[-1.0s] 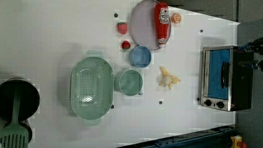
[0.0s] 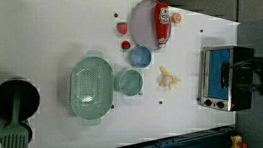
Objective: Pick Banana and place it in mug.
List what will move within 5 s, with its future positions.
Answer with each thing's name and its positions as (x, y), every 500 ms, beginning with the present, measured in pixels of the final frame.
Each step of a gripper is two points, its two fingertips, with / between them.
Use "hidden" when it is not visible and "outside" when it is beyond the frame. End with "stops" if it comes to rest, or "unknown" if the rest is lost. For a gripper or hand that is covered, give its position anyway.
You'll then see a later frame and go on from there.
peeled toy banana: (168, 78) (168, 78) (168, 78) (168, 78) (169, 78) (180, 78) (198, 80) (204, 80) (172, 86) (146, 88) (136, 87)
black robot gripper: (229, 67)/(235, 86) (202, 70)/(209, 86) (174, 73)/(183, 87) (161, 76)/(170, 88) (162, 78)/(168, 85) (175, 78)/(182, 84) (192, 80)/(200, 87) (197, 80)/(206, 88) (167, 87)/(175, 95) (141, 89)/(148, 96) (131, 87)/(137, 95)

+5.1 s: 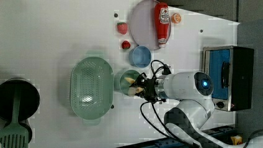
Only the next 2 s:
peeled toy banana: (134, 87) (131, 82) stops
black robot gripper: (129, 86)/(135, 94) (130, 77)/(140, 96) (177, 67)/(183, 87) (223, 56)/(227, 78) (247, 50)/(250, 73)

